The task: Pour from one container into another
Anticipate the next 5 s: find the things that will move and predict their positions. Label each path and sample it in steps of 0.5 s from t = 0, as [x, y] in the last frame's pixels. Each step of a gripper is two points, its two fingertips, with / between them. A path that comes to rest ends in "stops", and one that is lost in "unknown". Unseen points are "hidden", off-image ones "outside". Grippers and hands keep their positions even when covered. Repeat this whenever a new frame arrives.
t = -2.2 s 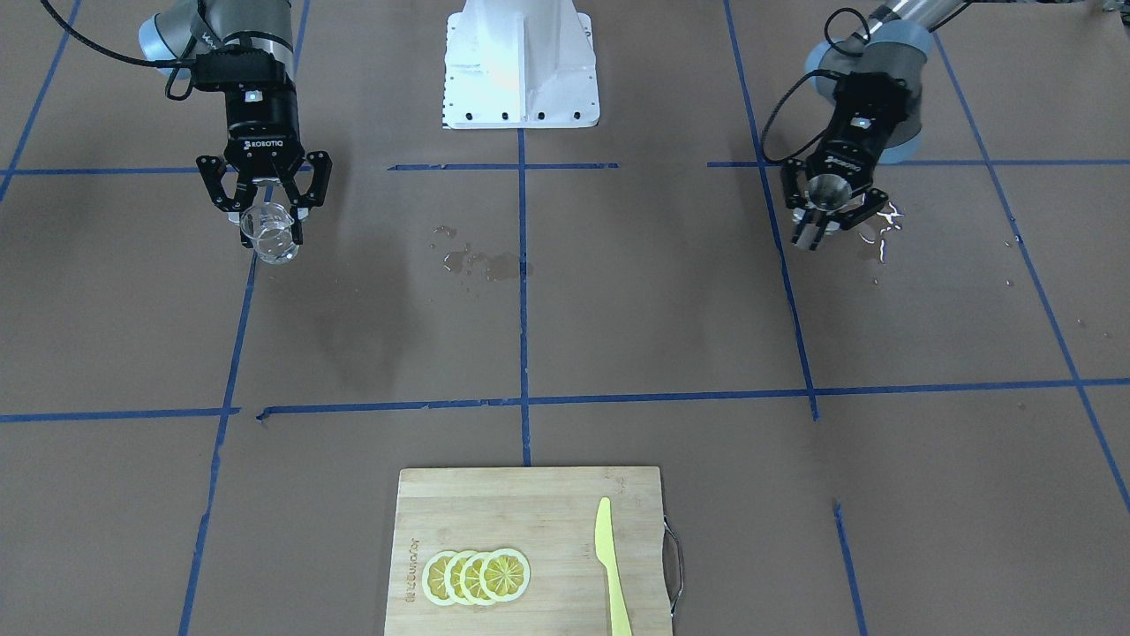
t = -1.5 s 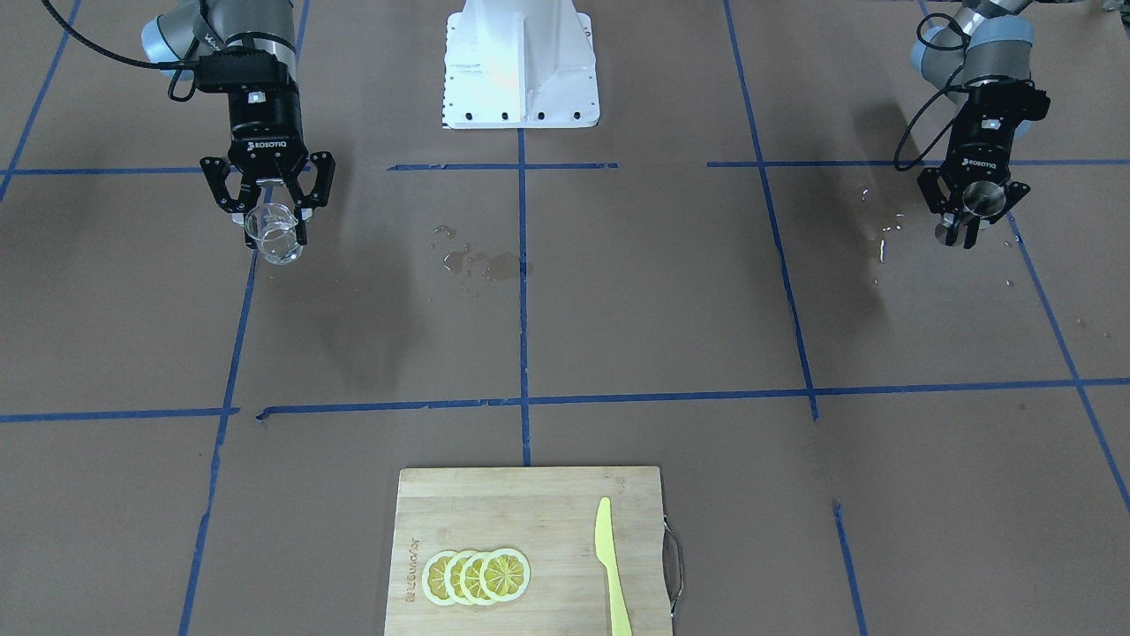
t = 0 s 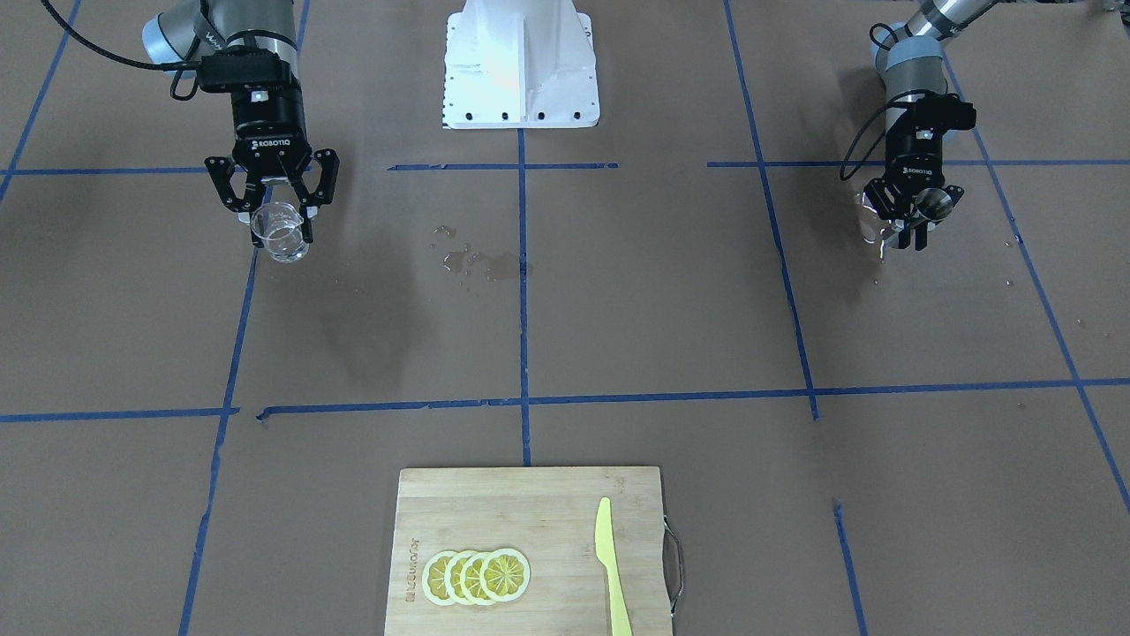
steel jigger: [915, 219] [919, 211] [923, 203] [907, 201] [912, 210] [911, 219] [903, 228] [896, 235] [894, 237] stops
robot's left gripper: [920, 249]/[907, 247] [940, 240]/[926, 239] [928, 236]/[914, 235] [904, 232]/[890, 229] [908, 240]/[894, 237] [915, 251]/[902, 247] [899, 262]/[885, 258] [895, 267]/[882, 263] stops

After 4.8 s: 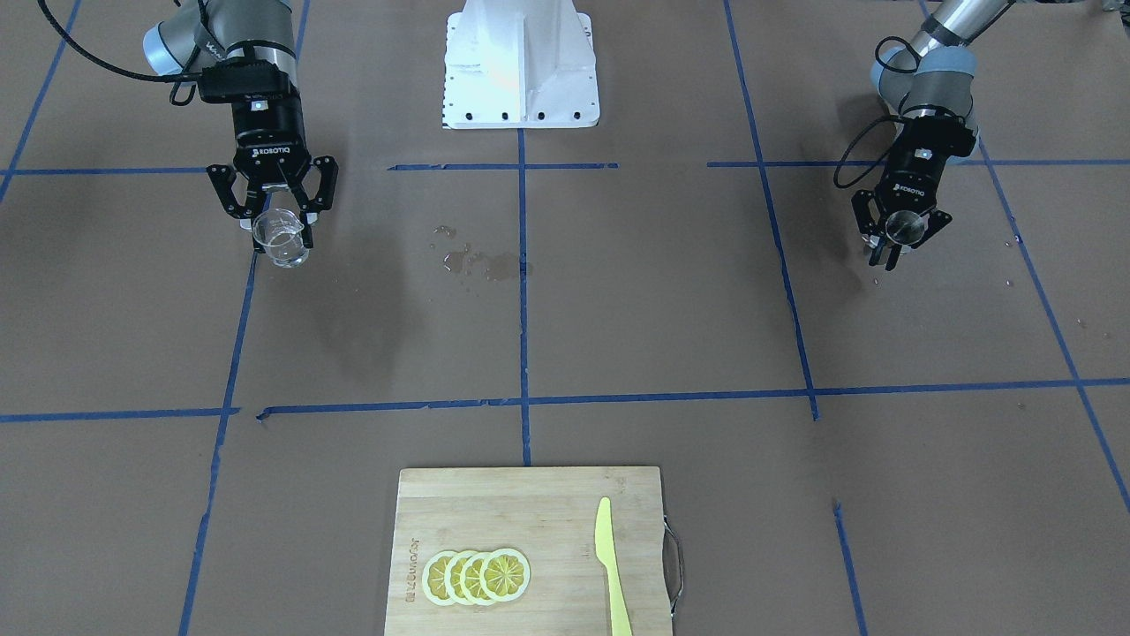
clear glass measuring cup: [281, 237] [281, 235] [282, 234] [283, 233] [284, 233] [286, 233] [286, 236] [285, 240] [283, 246] [277, 264] [271, 283]
robot's left gripper: [888, 270]/[875, 266] [892, 271]/[869, 265] [894, 272]/[868, 264] [905, 271]/[859, 257] [909, 263]/[855, 246] [921, 252]/[859, 232] [954, 249]/[888, 227] [1027, 307]/[949, 288] outside/[1052, 351] outside/[1089, 354] outside/[1087, 338]
robot's right gripper: [306, 256]/[263, 260] [308, 255]/[265, 260] [308, 253]/[266, 258] [309, 253]/[267, 258] [311, 252]/[269, 257] [312, 252]/[270, 257] [313, 251]/[271, 256] [315, 254]/[273, 259] [309, 266]/[268, 270] [304, 289]/[267, 293] [292, 301]/[256, 305]

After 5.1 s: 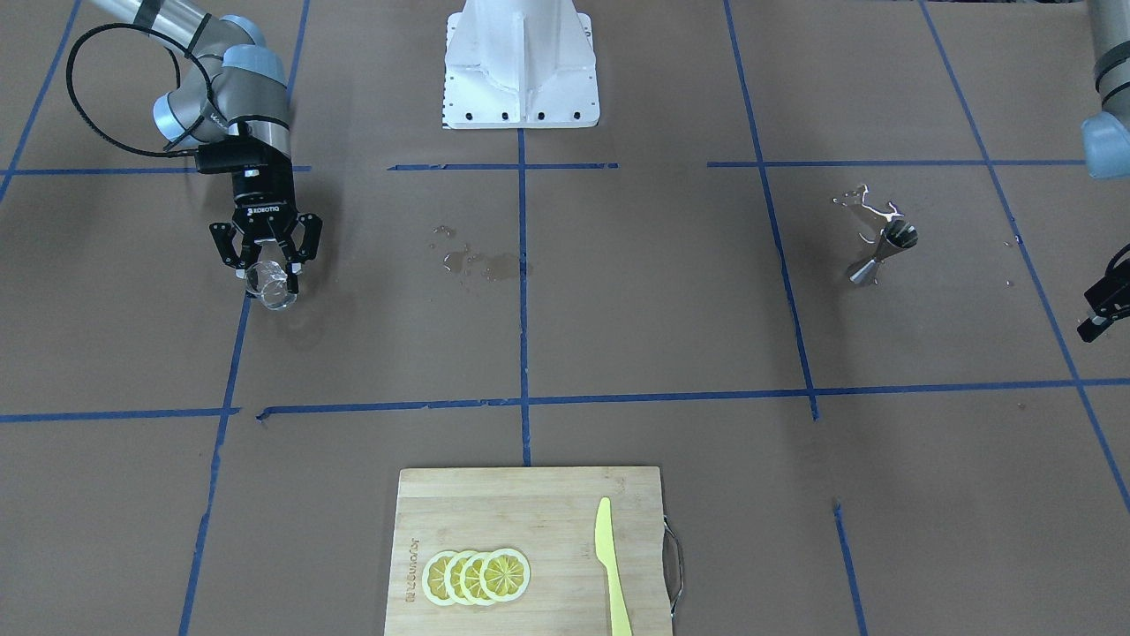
robot's left gripper: outside/[1087, 337] outside/[1086, 331] outside/[1086, 330] outside/[1085, 329] outside/[1086, 328] outside/[1086, 328] outside/[1086, 326] outside/[1085, 324] outside/[1085, 323] outside/[1084, 321] outside/[1083, 308]
robot's right gripper: [293, 302]/[257, 306] [293, 310]/[257, 313] [288, 312]/[252, 315] [290, 310]/[255, 314] [289, 311]/[254, 314] [287, 312]/[252, 315] [292, 308]/[245, 313] [296, 305]/[240, 311] [294, 299]/[229, 306] [269, 278]/[205, 288] [243, 253]/[177, 266]

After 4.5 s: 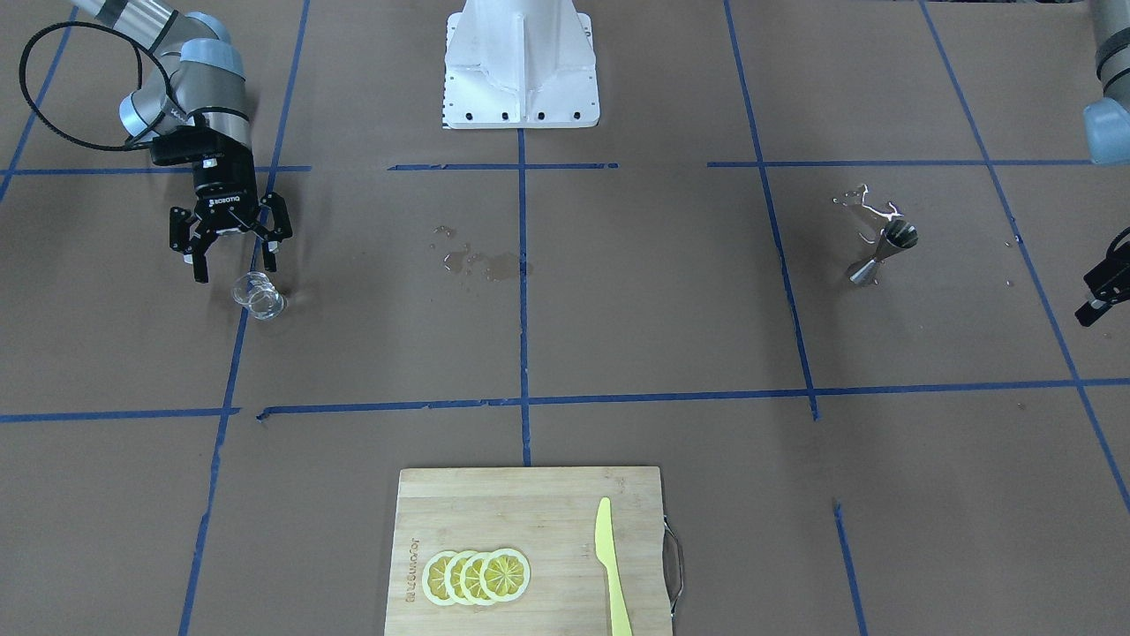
robot's left gripper: outside/[1084, 321] outside/[1083, 308] outside/[1085, 303] outside/[1105, 307] outside outside outside outside outside stops
robot's right gripper: [270, 279]/[205, 289] [244, 253]/[177, 267] [213, 264]/[144, 278] [116, 320]/[36, 334] outside outside outside outside outside outside outside

